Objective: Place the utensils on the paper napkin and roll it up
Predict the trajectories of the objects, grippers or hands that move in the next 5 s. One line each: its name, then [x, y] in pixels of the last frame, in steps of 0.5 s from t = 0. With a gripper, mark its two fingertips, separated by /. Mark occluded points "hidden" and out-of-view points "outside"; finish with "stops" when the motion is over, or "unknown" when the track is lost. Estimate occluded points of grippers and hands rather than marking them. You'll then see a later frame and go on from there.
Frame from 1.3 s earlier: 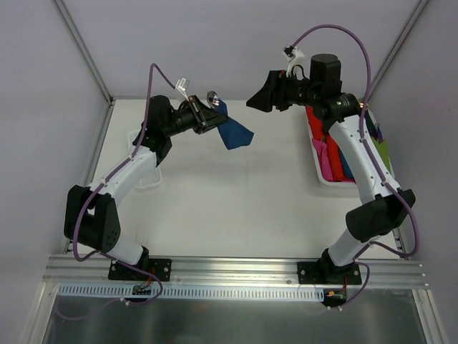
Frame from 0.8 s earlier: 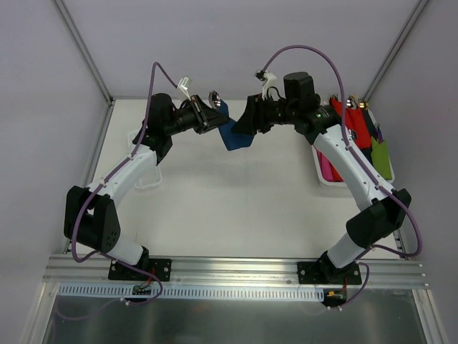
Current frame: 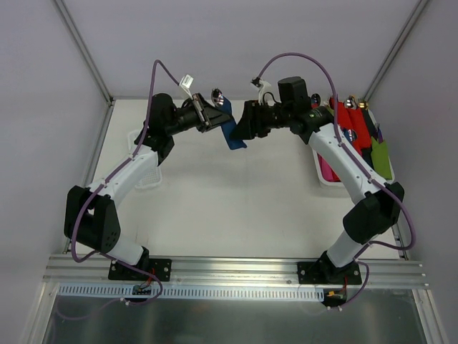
blue napkin roll with utensils: [228, 120] [228, 119] [229, 118] [257, 115] [317, 121] [356, 134] [364, 141] [362, 152] stops
robot's left gripper: [232, 117]/[233, 116] [233, 116]/[233, 115] [234, 112]/[234, 111] [234, 115]/[238, 109] [227, 122]/[236, 118] [224, 133]/[234, 129] [222, 140]/[232, 136] stops
robot's right gripper: [230, 137]/[237, 135] [228, 136]/[230, 136] [227, 132]/[228, 132] [246, 127]/[247, 127] [320, 147]/[321, 147] [361, 146]/[363, 146] [363, 156]/[364, 156] [361, 164]/[362, 164] [362, 165]/[363, 165] [362, 166]/[366, 167] [367, 161]/[377, 163]

